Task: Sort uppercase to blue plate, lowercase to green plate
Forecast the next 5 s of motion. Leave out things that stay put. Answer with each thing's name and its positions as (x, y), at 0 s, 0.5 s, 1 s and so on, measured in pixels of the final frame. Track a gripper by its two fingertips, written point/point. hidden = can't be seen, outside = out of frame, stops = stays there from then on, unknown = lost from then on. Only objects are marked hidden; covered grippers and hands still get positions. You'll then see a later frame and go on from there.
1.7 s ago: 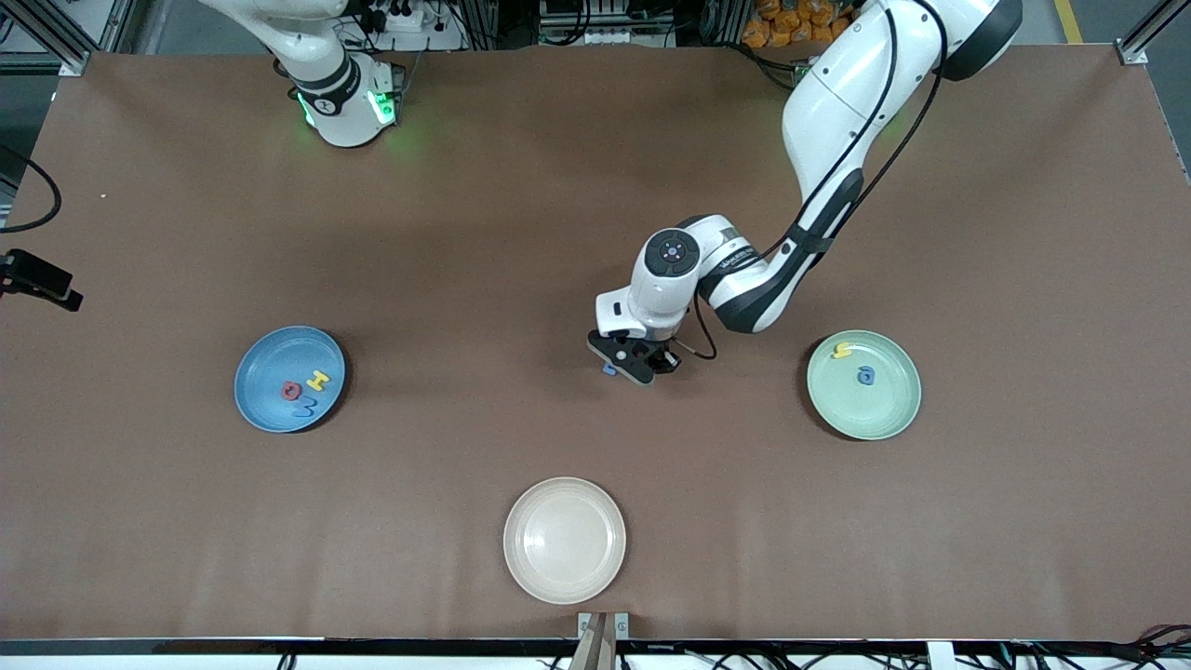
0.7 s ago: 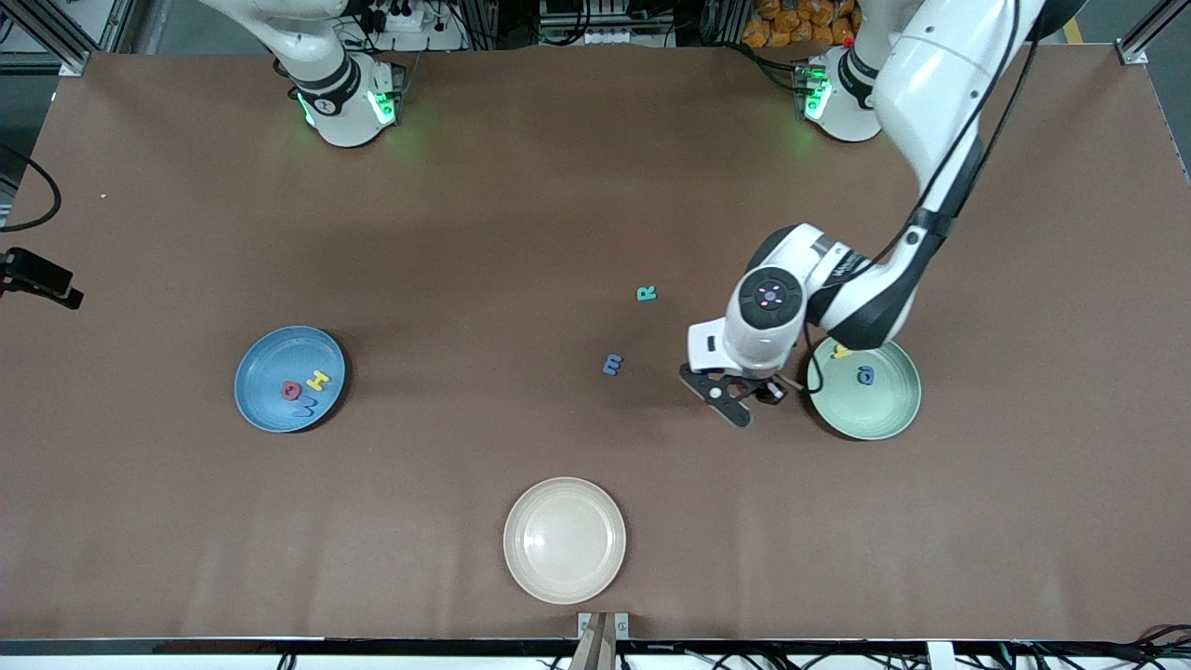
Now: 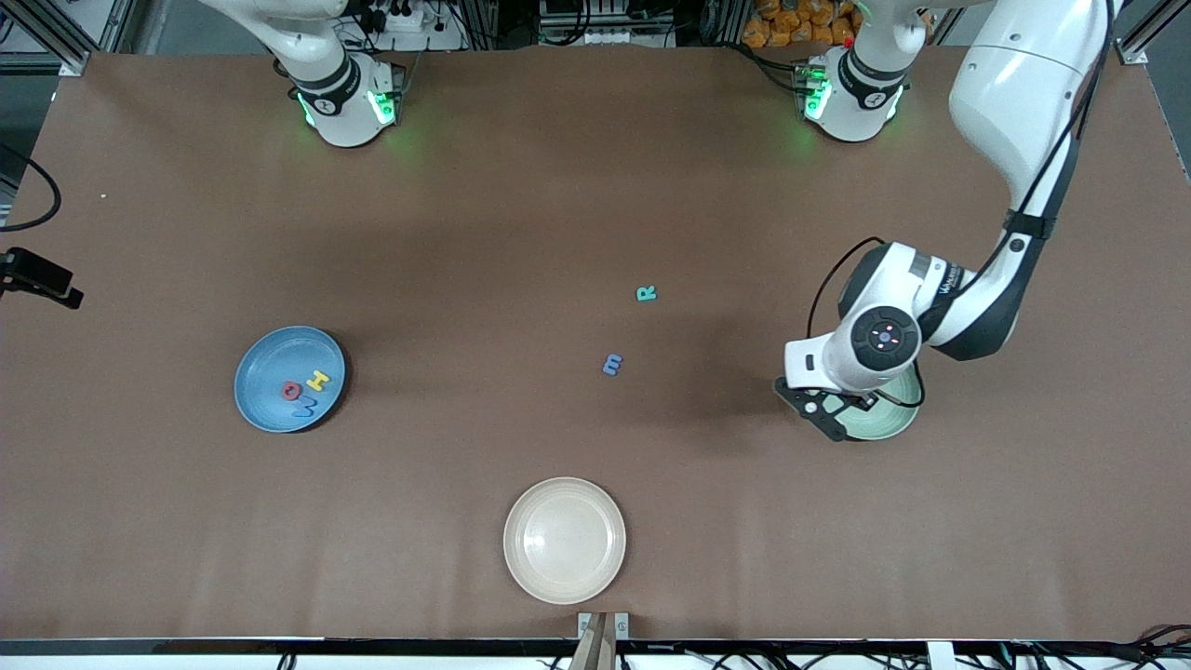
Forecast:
robot's left gripper: (822, 378)/(834, 389) (850, 372)/(864, 382) (849, 367)/(877, 387) (863, 373)/(910, 403) (858, 370)/(909, 395) (800, 363)/(853, 378) (781, 359)/(835, 372) (784, 368)/(838, 378) (835, 385)/(890, 393) stops
robot's right gripper: (3, 298)/(77, 302) (3, 298)/(77, 302) (3, 298)/(77, 302) outside/(72, 301) (3, 296)/(77, 301) (166, 314)/(236, 309) (334, 325)/(399, 317) (425, 343)/(487, 334) (549, 329)/(603, 324) (614, 319)/(663, 317) (633, 298)/(680, 297)

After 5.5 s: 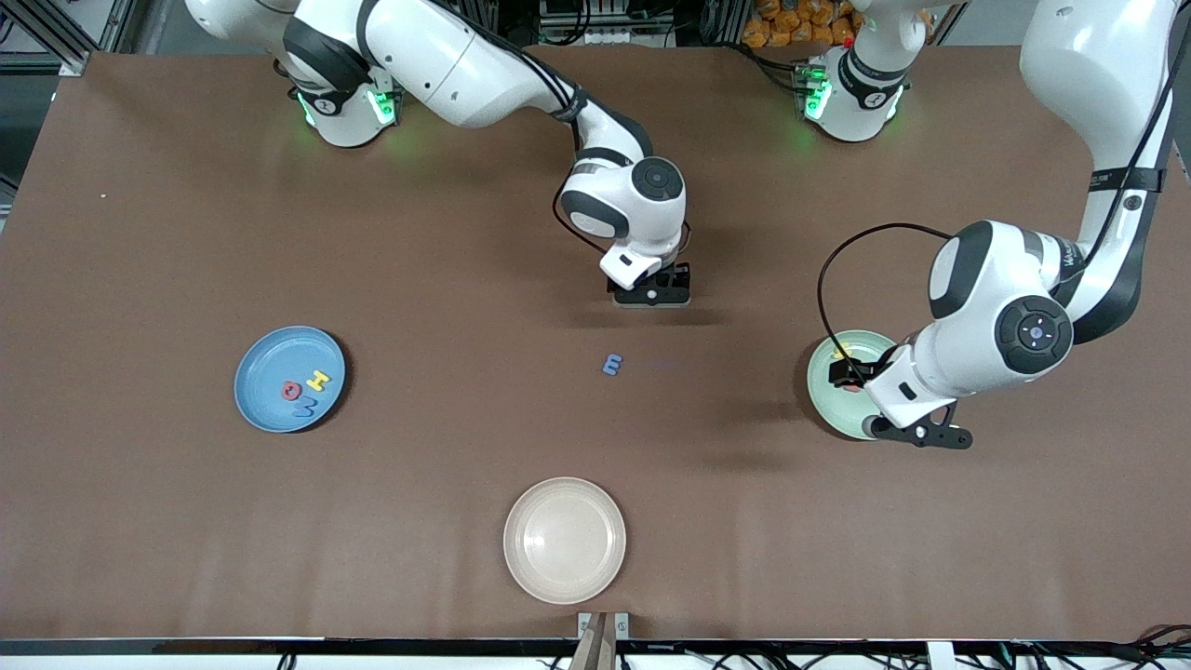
robot's left gripper: (839, 382)/(892, 389) (838, 382)/(890, 389) (833, 381)/(885, 388) (833, 381)/(885, 388) (833, 381)/(884, 388) (821, 378)/(872, 385) (764, 364)/(815, 372) (703, 363)/(753, 369) (649, 360)/(697, 367) (635, 356)/(681, 376) (620, 344)/(661, 370)
robot's right gripper: (624, 297)/(667, 297) (628, 299)/(662, 299) (636, 298)/(656, 297) (626, 304)/(644, 304) (574, 323)/(595, 323) (442, 349)/(465, 346) (311, 377)/(333, 371) (247, 384)/(268, 379) (236, 384)/(278, 374) (201, 391)/(259, 376) (171, 352)/(234, 336)

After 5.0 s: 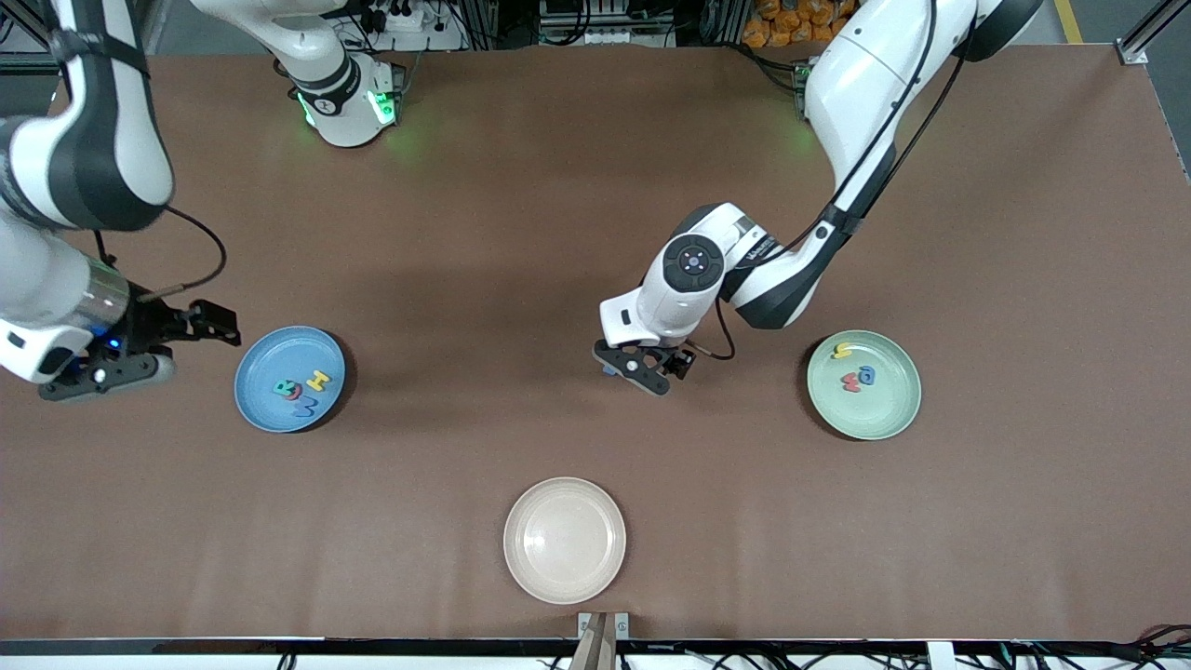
robot's left gripper: (620, 344)/(662, 370) (603, 346)/(641, 372) (596, 347)/(633, 371) (598, 349)/(631, 370) (603, 356)/(626, 370) (607, 359)/(624, 369) (610, 362)/(622, 369) (612, 362)/(624, 369) (656, 371)/(668, 379) (736, 365)/(748, 374) (827, 359)/(839, 369)
robot's right gripper: (172, 354)/(235, 338) (105, 303)/(176, 287) (78, 291)/(150, 278) (76, 290)/(148, 277) (80, 288)/(152, 275) (80, 289)/(152, 276) (89, 296)/(161, 282) (104, 297)/(175, 281) (107, 288)/(179, 271) (99, 280)/(172, 263) (93, 279)/(167, 263)

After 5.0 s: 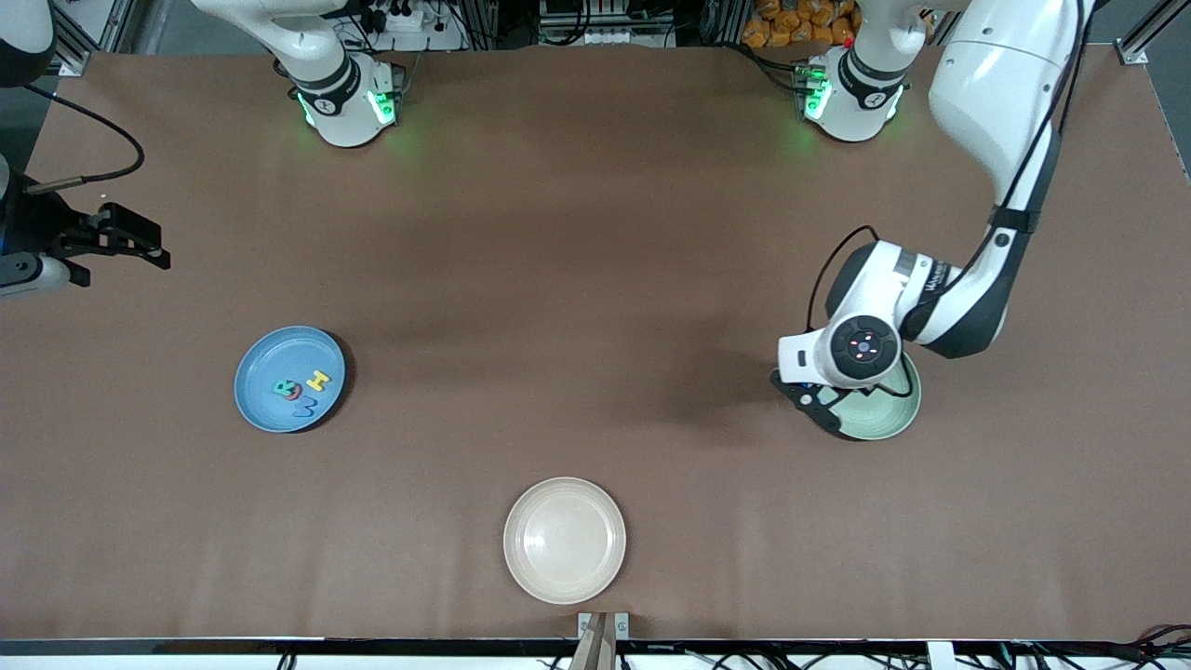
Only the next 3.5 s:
robot's left gripper: (825, 359)/(837, 369) (864, 354)/(880, 365) (890, 356)/(920, 375) (927, 364)/(976, 383) (938, 358)/(1005, 368) (950, 341)/(1022, 343) (1007, 304)/(1086, 302) (996, 293)/(1071, 292)
robot's right gripper: (93, 279)/(167, 263) (96, 279)/(170, 263) (97, 278)/(170, 262) (95, 277)/(168, 261) (79, 269)/(154, 253) (72, 270)/(148, 255) (59, 266)/(137, 250) (63, 258)/(139, 243)

